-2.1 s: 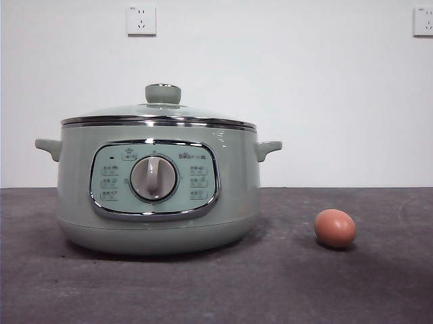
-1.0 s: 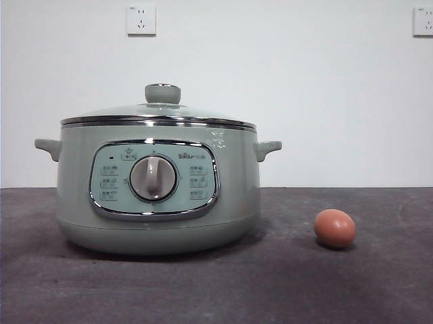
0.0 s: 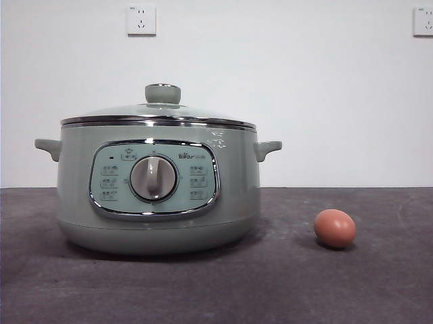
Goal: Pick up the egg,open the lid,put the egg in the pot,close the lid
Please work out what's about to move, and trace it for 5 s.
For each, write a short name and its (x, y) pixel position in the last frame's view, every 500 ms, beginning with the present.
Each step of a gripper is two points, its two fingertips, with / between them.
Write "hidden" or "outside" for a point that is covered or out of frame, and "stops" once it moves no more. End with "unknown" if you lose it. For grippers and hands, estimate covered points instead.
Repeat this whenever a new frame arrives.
brown egg: (335, 228) (335, 228) (335, 228) (335, 228) (338, 225) (355, 178) (393, 58) (411, 32) (411, 32) (411, 32) (367, 41)
glass lid with green knob: (159, 111) (159, 111) (159, 111) (159, 111) (159, 111) (159, 111) (159, 111) (159, 111) (159, 111) (159, 109) (133, 51)
left gripper: outside outside outside outside outside outside (75, 44)/(111, 18) (141, 102)/(185, 88) (147, 103)/(177, 98) (148, 99)/(174, 95) (143, 75)/(170, 72)
right gripper: outside (410, 5)/(432, 10) (366, 91)/(407, 97) (311, 207)/(371, 212) (319, 224)/(358, 225) (335, 176)/(373, 175) (373, 52)/(416, 56) (394, 24)/(432, 28) (394, 24)/(432, 28) (394, 24)/(432, 28) (350, 32)/(389, 40)

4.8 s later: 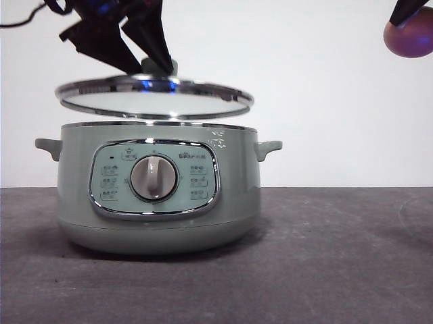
brown egg: (411, 32) (313, 52) (218, 70) hidden hidden hidden hidden hidden hidden hidden hidden
glass lid with green knob: (155, 93) (107, 0) hidden hidden hidden hidden (77, 13) (137, 74) (159, 104) (165, 109) (163, 112)
left gripper: (143, 75)/(170, 72) outside outside outside outside outside outside (139, 63)/(166, 62) (150, 88)/(176, 87) (154, 96)/(179, 94) (150, 105)/(170, 102)
right gripper: (394, 24)/(432, 28) (296, 42)/(334, 54) (193, 77)/(224, 87) (159, 149)/(186, 151) (159, 179)/(192, 181) (166, 158)/(214, 161) (215, 55)/(269, 57) outside outside outside outside

